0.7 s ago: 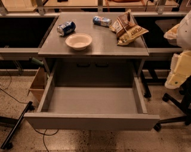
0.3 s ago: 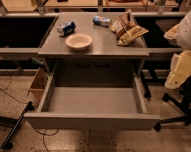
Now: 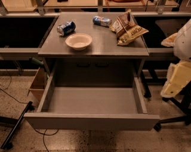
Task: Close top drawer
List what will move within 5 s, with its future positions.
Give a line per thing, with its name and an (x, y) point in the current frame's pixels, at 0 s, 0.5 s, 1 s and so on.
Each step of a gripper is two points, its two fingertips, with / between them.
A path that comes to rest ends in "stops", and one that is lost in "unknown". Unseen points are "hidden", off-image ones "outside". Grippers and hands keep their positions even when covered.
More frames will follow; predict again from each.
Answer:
grey top drawer: (93, 94) (93, 94) (93, 94) (93, 94) (93, 94) (93, 94) (93, 94) (93, 92) (93, 90) (93, 87) (93, 82)
robot gripper with yellow fingers: (161, 44)/(163, 95) (156, 69)/(156, 121) (146, 90)/(146, 130) (134, 108)/(134, 130) (122, 126)/(123, 131) (117, 127)/(117, 132) (117, 129)/(117, 133) (116, 123)/(116, 131) (115, 117)/(114, 129) (114, 110)/(113, 130) (113, 99)/(110, 127)

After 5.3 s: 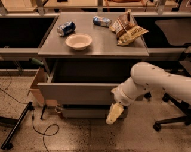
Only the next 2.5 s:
grey top drawer: (93, 79) (94, 76) (93, 75) (93, 74) (93, 72) (93, 71)
robot gripper with yellow fingers: (112, 91)/(108, 123) (103, 83)/(100, 108) (96, 81)/(95, 94) (93, 80)/(93, 86) (92, 76)/(91, 88) (93, 73)/(91, 91)

